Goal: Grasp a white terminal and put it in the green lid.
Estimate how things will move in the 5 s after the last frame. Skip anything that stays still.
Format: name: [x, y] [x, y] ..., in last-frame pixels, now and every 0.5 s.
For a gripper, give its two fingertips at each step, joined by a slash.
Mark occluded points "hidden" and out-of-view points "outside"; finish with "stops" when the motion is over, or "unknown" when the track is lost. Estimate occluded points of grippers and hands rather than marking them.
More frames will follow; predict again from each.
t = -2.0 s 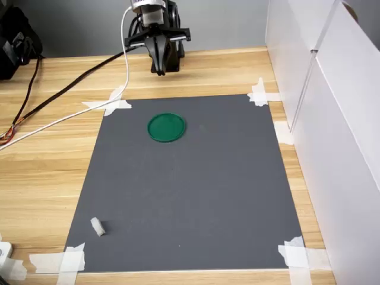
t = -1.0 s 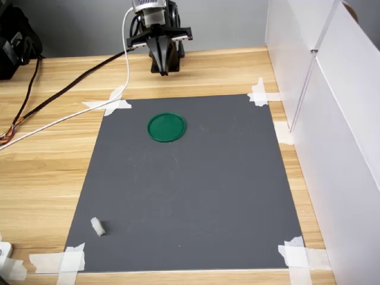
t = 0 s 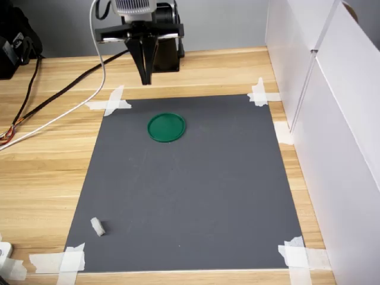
gripper: [148, 85]/[148, 85] [144, 111]/[144, 111] [146, 122]/[135, 125] [140, 137]/[104, 145] [112, 143]/[76, 154] [99, 163]/[59, 178] [99, 191]/[61, 208] [105, 201]/[71, 221] [108, 211]/[76, 231] [116, 214]/[87, 235] [116, 218]/[87, 238]

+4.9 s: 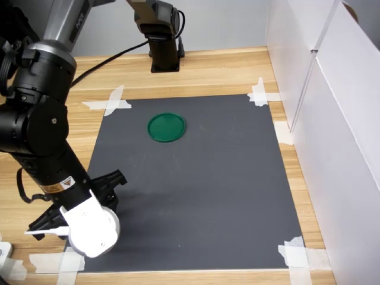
white terminal: hidden hidden hidden hidden [103, 138] [160, 97] [159, 99] [159, 101] [166, 125] [185, 150] [185, 150]
gripper: [116, 218]/[87, 238] [107, 225]/[94, 234] [105, 224]/[99, 228] [89, 206]/[81, 210] [109, 140]/[101, 143] [161, 97]/[156, 99] [162, 96]/[158, 99] [161, 102]/[158, 104] [167, 98]/[151, 109] [170, 97]/[150, 110] [167, 103]/[154, 111]

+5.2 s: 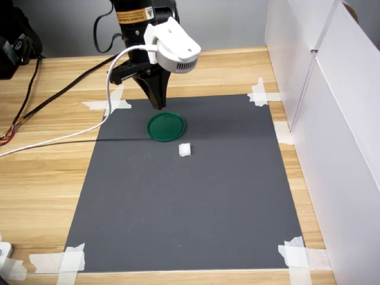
white terminal: [185, 150] [185, 150] [185, 150] [185, 150] [185, 150] [187, 149] [191, 148] [193, 145] [183, 128] [173, 112] [165, 101]
gripper: [161, 106]/[160, 107] [164, 119]/[164, 120] [194, 119]/[180, 135] [195, 128]/[179, 147] [193, 133]/[178, 152] [190, 139]/[175, 158] [190, 141]/[178, 156] [200, 138]/[188, 149] [191, 104]/[179, 115] [182, 93]/[171, 104] [164, 95]/[151, 105]

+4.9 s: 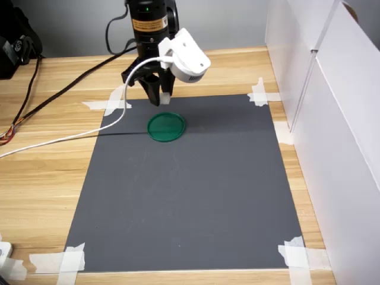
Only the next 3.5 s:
white terminal: [164, 99] [165, 108] [166, 118] [166, 124] stops
gripper: [167, 94]/[154, 104] [165, 97]/[154, 107] [165, 105]/[152, 116] [168, 103]/[148, 120] [163, 105]/[156, 109] [151, 61]/[151, 61] [147, 26]/[147, 26] [152, 45]/[152, 45]

